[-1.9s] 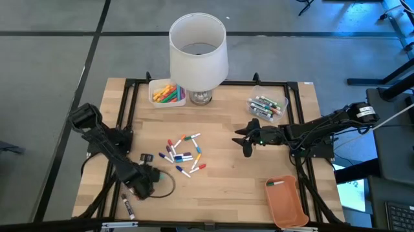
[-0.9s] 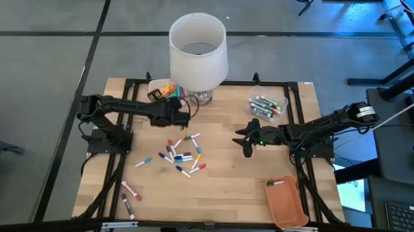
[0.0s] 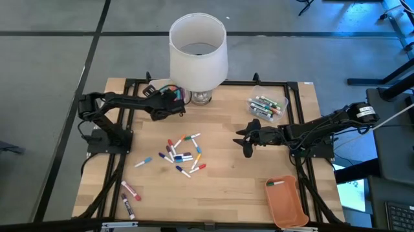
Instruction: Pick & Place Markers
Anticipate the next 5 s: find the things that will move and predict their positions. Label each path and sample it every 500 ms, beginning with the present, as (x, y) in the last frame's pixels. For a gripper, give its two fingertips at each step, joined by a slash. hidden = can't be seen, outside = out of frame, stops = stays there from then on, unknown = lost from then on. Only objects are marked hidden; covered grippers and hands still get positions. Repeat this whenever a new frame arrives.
white tub of colored highlighters: (167, 92) (166, 94) (167, 105) (167, 116) (164, 118) (164, 100) (161, 97) stops
robot's left gripper: (157, 92)/(160, 94) (164, 102)/(167, 105) (165, 121)/(166, 123) (171, 136)/(171, 137) (167, 145)/(167, 145) (164, 122)/(165, 122) (158, 116)/(158, 116) (141, 171)/(141, 171) (135, 190)/(134, 196) (134, 186)/(132, 190) (164, 161)/(165, 163)

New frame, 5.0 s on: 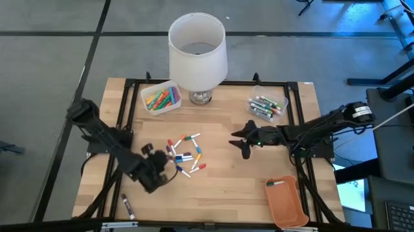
robot's left gripper: (164, 161)/(165, 163) (197, 154)/(198, 156) (200, 151)/(201, 154) (200, 150)/(202, 153) (201, 149)/(202, 152) (204, 150)/(205, 153) (201, 149)/(203, 154) (190, 157)/(192, 163) (166, 168)/(168, 173) (148, 185)/(149, 189) (131, 200)/(130, 206)
robot's right gripper: (229, 142)/(231, 135) (212, 156)/(210, 149) (202, 156)/(203, 147) (205, 147)/(209, 138) (202, 151)/(204, 142) (202, 151)/(202, 147) (202, 150)/(203, 147) (239, 115)/(240, 113) (261, 104)/(263, 102) (256, 106)/(266, 96) (241, 121)/(250, 110)

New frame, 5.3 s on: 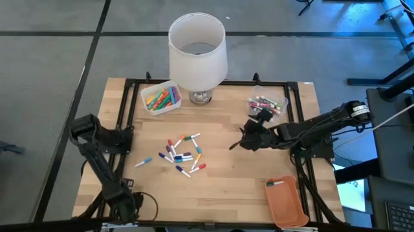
large dark purple marker: hidden hidden (138, 200) (138, 200) (138, 200) (138, 200) hidden hidden hidden hidden (204, 150)
robot's left gripper: (123, 201)/(120, 209) (125, 197)/(123, 204) (125, 192)/(127, 198) (131, 193)/(136, 201) (126, 190)/(131, 199) (138, 194)/(143, 203) (135, 194)/(138, 203) (136, 193)/(137, 195) (155, 176)/(156, 178) (170, 142)/(172, 143) (199, 144)/(201, 145)
robot's right gripper: (240, 128)/(248, 116) (240, 128)/(248, 116) (241, 129)/(249, 118) (246, 130)/(255, 119) (245, 130)/(254, 119) (245, 132)/(253, 121) (245, 133)/(253, 122) (245, 133)/(252, 122) (244, 133)/(252, 122) (243, 134)/(251, 122) (224, 162)/(222, 148)

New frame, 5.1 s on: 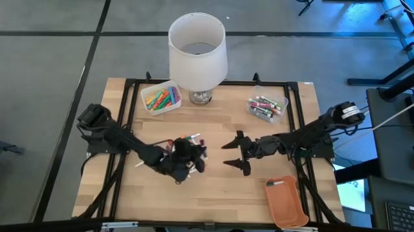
large dark purple marker: (204, 150) (211, 149) (216, 148) (232, 133) (259, 105) hidden hidden hidden hidden (261, 110) (261, 110)
robot's left gripper: (204, 145)/(205, 146) (219, 146)/(220, 147) (220, 146)/(222, 148) (218, 147)/(220, 151) (215, 143)/(217, 146) (215, 146)/(217, 149) (206, 144)/(208, 147) (197, 131)/(200, 134) (196, 132)/(199, 136) (205, 129)/(205, 130) (218, 135)/(219, 137)
robot's right gripper: (223, 162)/(222, 148) (218, 160)/(217, 147) (216, 154)/(216, 151) (232, 135)/(233, 133) (260, 111)/(262, 109) (265, 105)/(268, 101) (256, 118)/(262, 109) (243, 136)/(247, 126) (244, 137)/(248, 127) (231, 142)/(235, 133) (228, 149)/(229, 139)

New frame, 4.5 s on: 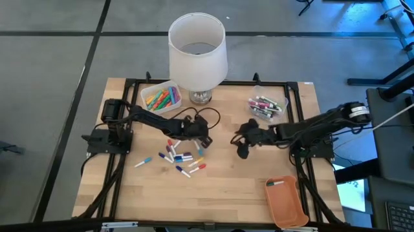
robot's left gripper: (205, 129)/(205, 130) (218, 135)/(219, 137) (222, 137)/(224, 141) (209, 135)/(211, 140) (198, 131)/(199, 134) (192, 134)/(194, 137) (195, 138)/(196, 141) (202, 135)/(203, 139) (189, 140)/(190, 144) (182, 146)/(182, 150) (179, 142)/(179, 145)
robot's right gripper: (231, 142)/(235, 133) (228, 149)/(229, 139) (223, 148)/(224, 138) (215, 145)/(215, 136) (218, 143)/(218, 142) (249, 151)/(249, 150) (287, 176)/(287, 174) (287, 190)/(287, 184) (244, 163)/(245, 154) (205, 143)/(208, 135) (197, 149)/(200, 142)

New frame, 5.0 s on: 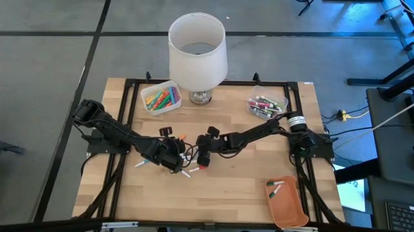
small orange-capped marker: (180, 141) (180, 141) (180, 141) hidden hidden hidden hidden hidden (193, 137) (203, 138) (205, 141)
robot's left gripper: (179, 142)/(179, 145) (179, 140)/(180, 144) (180, 139)/(181, 142) (193, 136)/(193, 139) (194, 128)/(195, 131) (194, 127)/(195, 130) (182, 132)/(185, 136) (180, 135)/(183, 138) (193, 132)/(193, 134) (209, 138)/(209, 140) (209, 141)/(209, 142)
robot's right gripper: (197, 149)/(200, 142) (205, 150)/(206, 146) (218, 154)/(218, 152) (263, 166)/(264, 165) (285, 190)/(286, 187) (279, 193)/(281, 184) (267, 196)/(266, 189) (263, 192)/(262, 184) (238, 159)/(240, 153) (220, 158)/(222, 152) (221, 151)/(223, 145)

